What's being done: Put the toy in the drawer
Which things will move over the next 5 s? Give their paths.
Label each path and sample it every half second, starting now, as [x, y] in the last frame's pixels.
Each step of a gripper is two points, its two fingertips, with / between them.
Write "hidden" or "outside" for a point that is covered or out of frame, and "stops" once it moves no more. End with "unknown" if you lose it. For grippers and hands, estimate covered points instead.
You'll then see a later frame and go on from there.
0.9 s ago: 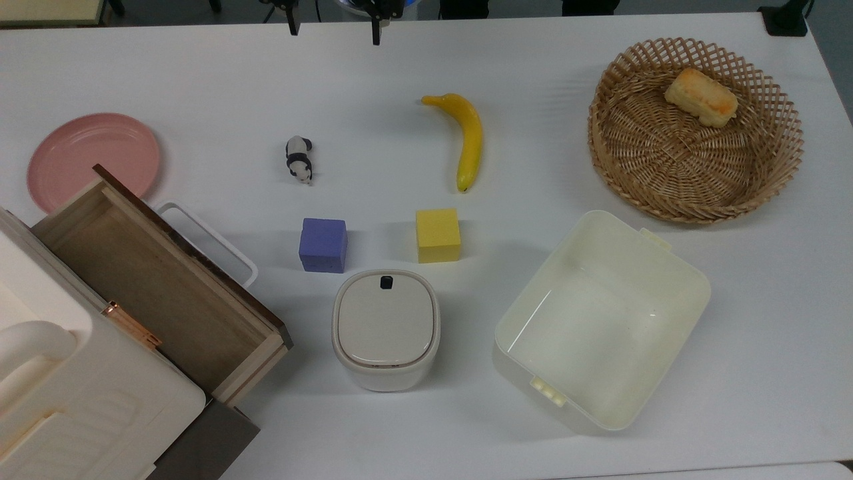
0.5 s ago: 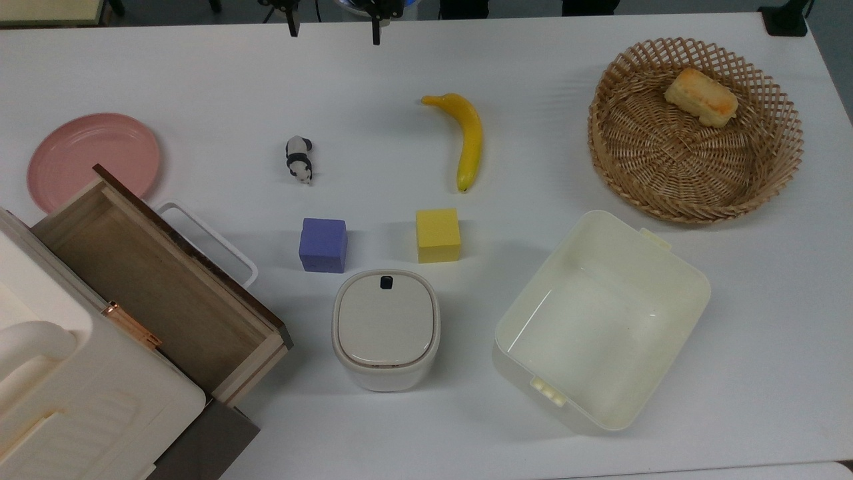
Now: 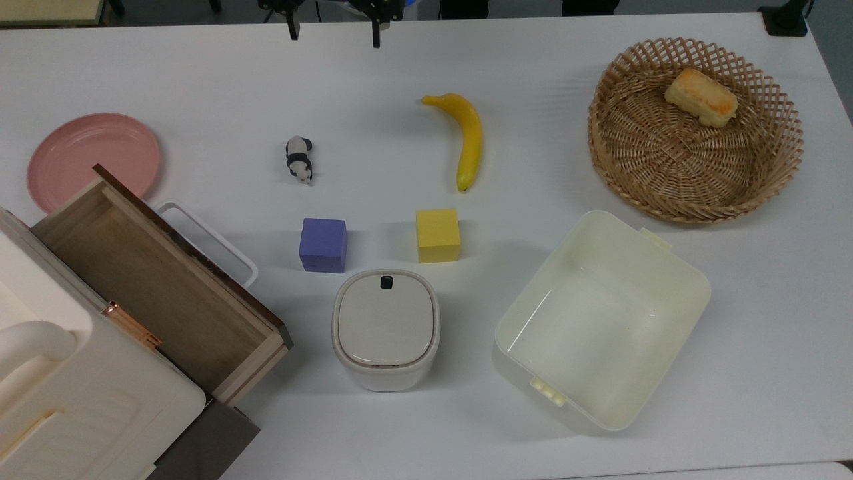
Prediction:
toy panda: [299, 159] [299, 159] [299, 159] [299, 159] [299, 159] [300, 159] [294, 159] [266, 160] [187, 177] [139, 225] [152, 300]
gripper: [299, 36]/[373, 43] [275, 34]/[349, 43] [223, 29]/[297, 37] [233, 60]/[300, 65] [253, 121]/[311, 124] [285, 156]/[321, 156] [291, 162]/[315, 162] [256, 160]/[285, 162] [172, 176]/[207, 179] [115, 226]/[154, 227] [93, 236]/[168, 235]

